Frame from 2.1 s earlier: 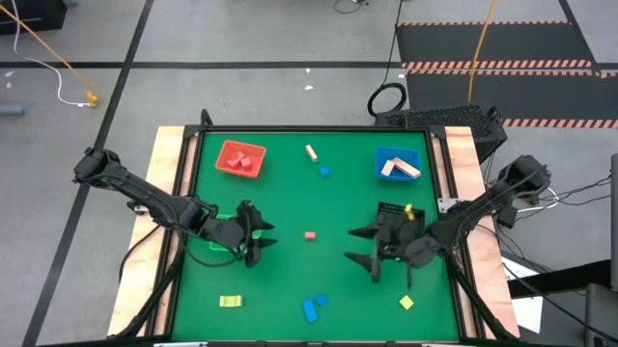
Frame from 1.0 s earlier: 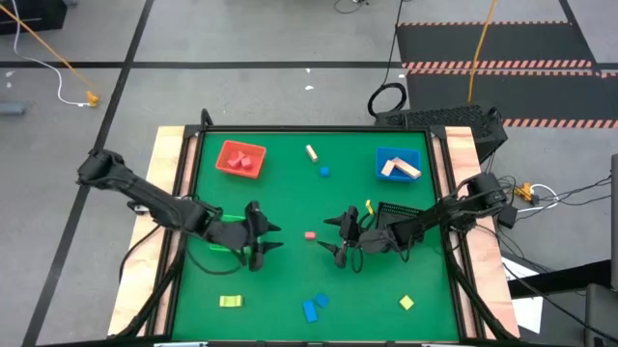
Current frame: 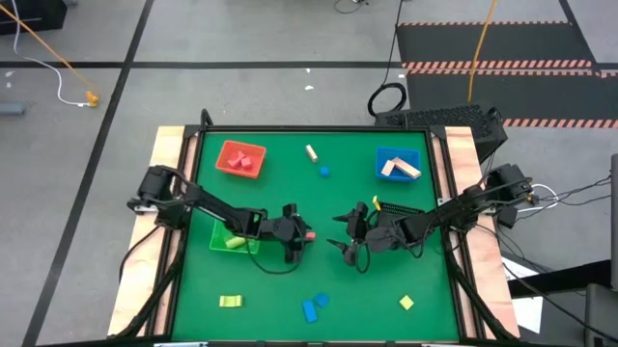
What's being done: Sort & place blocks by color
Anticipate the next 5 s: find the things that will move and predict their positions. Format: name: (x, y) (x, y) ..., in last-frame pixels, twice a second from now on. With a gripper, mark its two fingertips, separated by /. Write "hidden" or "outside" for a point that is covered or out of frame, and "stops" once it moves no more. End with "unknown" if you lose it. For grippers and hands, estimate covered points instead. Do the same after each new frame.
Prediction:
robot's left gripper: (311, 229)/(312, 242) (310, 231)/(311, 234) (278, 181)/(279, 184) (246, 155)/(248, 157) (237, 151)/(244, 156) (237, 151)/(245, 157) (236, 147)/(244, 159) (237, 153)/(247, 159) stops
robot's right gripper: (327, 239)/(332, 219) (332, 253)/(336, 235) (348, 262)/(348, 243) (384, 272)/(394, 261) (389, 278)/(401, 269) (376, 281)/(383, 274) (392, 294)/(398, 286) (392, 296)/(398, 288) (409, 315)/(422, 312) (403, 300)/(418, 297) (398, 311)/(410, 304)

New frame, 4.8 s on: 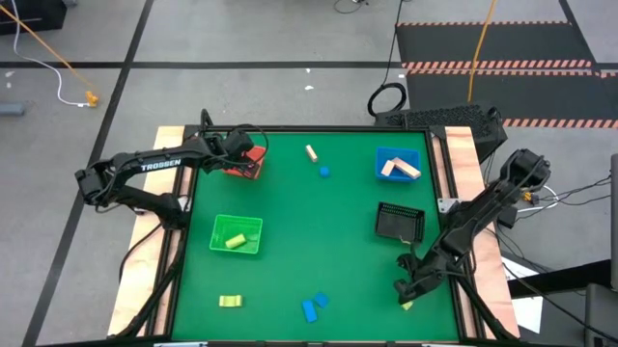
small yellow block: (407, 303) hidden (390, 304) (387, 304) (387, 304) (384, 298) (378, 290) (373, 281) (362, 252) (339, 229) (301, 231)
robot's left gripper: (237, 154)/(245, 159) (237, 154)/(245, 159) (237, 154)/(245, 159) (237, 154)/(245, 159) (237, 154)/(245, 160) (236, 155)/(245, 160) (237, 154)/(245, 159) (237, 154)/(245, 159) (244, 164)/(251, 171) (254, 190)/(259, 199) (250, 184)/(256, 192)
robot's right gripper: (400, 306)/(413, 300) (399, 312)/(408, 301) (385, 303)/(386, 286) (376, 301)/(374, 281) (394, 317)/(385, 296) (392, 314)/(382, 293) (380, 313)/(375, 301) (372, 305)/(369, 294) (349, 248)/(350, 239) (334, 225)/(336, 216) (288, 236)/(289, 225)

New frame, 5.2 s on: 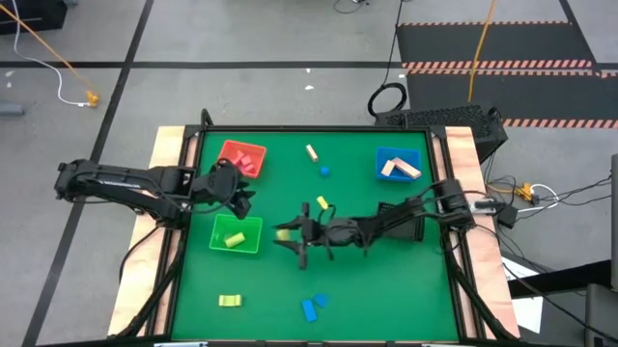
small yellow block: (283, 234) (261, 236) (258, 222) (256, 222) (318, 240) (335, 245) (335, 245) (330, 247) (322, 250) (303, 236) (290, 227)
robot's left gripper: (249, 185)/(255, 192) (249, 188)/(255, 196) (250, 189)/(256, 197) (253, 188)/(258, 196) (251, 191)/(256, 199) (248, 203)/(252, 211) (250, 202)/(255, 210) (250, 202)/(255, 210) (250, 202)/(255, 210) (271, 215)/(274, 224) (289, 224)/(291, 233)
robot's right gripper: (273, 238)/(274, 227) (251, 238)/(253, 228) (249, 223)/(252, 214) (246, 224)/(249, 212) (245, 233)/(247, 218) (311, 234)/(315, 220) (332, 242)/(338, 232) (328, 252)/(333, 240) (323, 252)/(326, 246) (297, 235)/(298, 227) (285, 229)/(287, 221)

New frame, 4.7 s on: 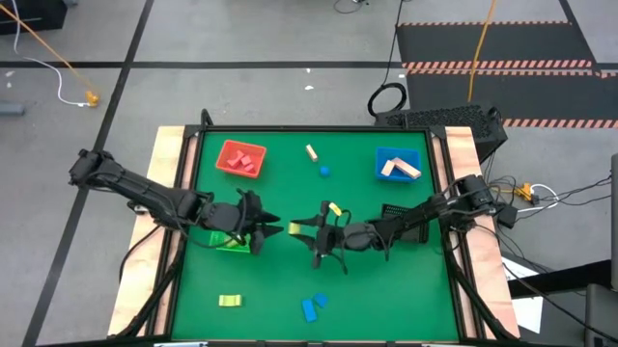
blue cube block: (321, 300) (321, 300) (321, 300) (321, 300) (321, 300) (321, 298) (321, 296) (321, 293) (318, 286) (319, 269) (347, 228)
robot's left gripper: (280, 219)/(283, 228) (291, 223)/(294, 232) (292, 224)/(293, 228) (246, 228)/(248, 230) (226, 226)/(233, 233) (222, 225)/(235, 238) (224, 225)/(235, 238) (234, 227)/(242, 241) (234, 227)/(242, 240) (238, 229)/(245, 241) (265, 233)/(270, 247)
robot's right gripper: (291, 230)/(292, 222) (284, 229)/(285, 221) (287, 233)/(292, 216) (313, 270)/(316, 252) (324, 288)/(324, 271) (324, 287)/(330, 272) (320, 306)/(325, 290) (319, 303)/(322, 286) (318, 291)/(321, 280) (316, 279)/(318, 272) (350, 219)/(355, 213)

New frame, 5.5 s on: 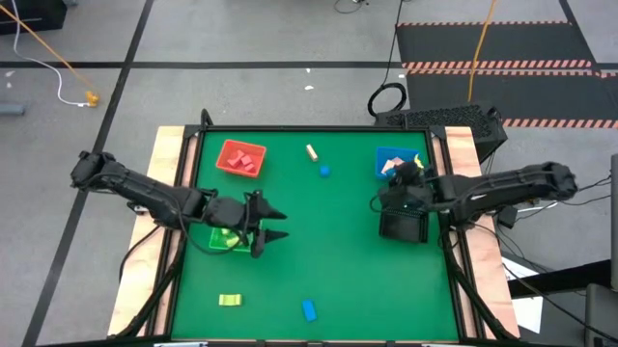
blue cube block: (390, 173) (361, 180) (363, 215) (384, 222) (390, 222) (395, 222) stops
robot's left gripper: (287, 218)/(289, 234) (290, 189)/(295, 205) (305, 188)/(308, 205) (306, 188)/(308, 205) (306, 187)/(309, 204) (304, 176)/(309, 193) (311, 168)/(317, 181) (303, 172)/(311, 185) (295, 173)/(302, 187) (289, 175)/(297, 188) (288, 179)/(295, 192)
robot's right gripper: (388, 176)/(394, 173) (360, 183)/(363, 179) (358, 217)/(360, 216) (381, 226)/(385, 225) (409, 224)/(416, 222) (397, 224)/(408, 220) (366, 195)/(372, 185) (341, 171)/(351, 161) (321, 175)/(332, 166) (319, 167)/(332, 162) (311, 174)/(323, 171)

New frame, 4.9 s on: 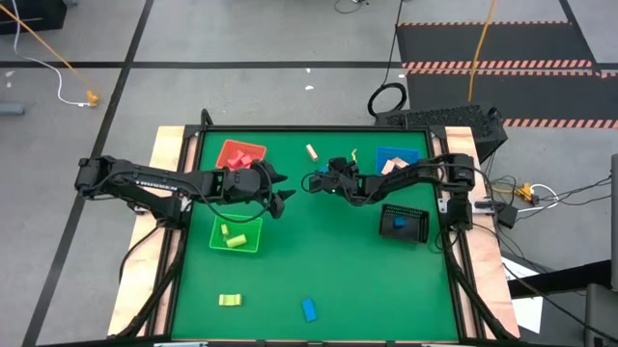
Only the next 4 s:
small blue block: (324, 172) (324, 172) (324, 172) (325, 171) hidden hidden hidden hidden (389, 223)
robot's left gripper: (288, 178)/(295, 191) (287, 180)/(294, 193) (287, 180)/(294, 194) (287, 180)/(294, 194) (287, 180)/(294, 194) (287, 180)/(294, 194) (283, 168)/(292, 181) stops
robot's right gripper: (314, 171)/(327, 168) (312, 172)/(325, 168) (317, 171)/(330, 166) (320, 170)/(332, 165) (326, 171)/(331, 168) (347, 187)/(351, 183) (390, 221)/(395, 217) (401, 232)/(410, 225) (389, 242)/(401, 232)

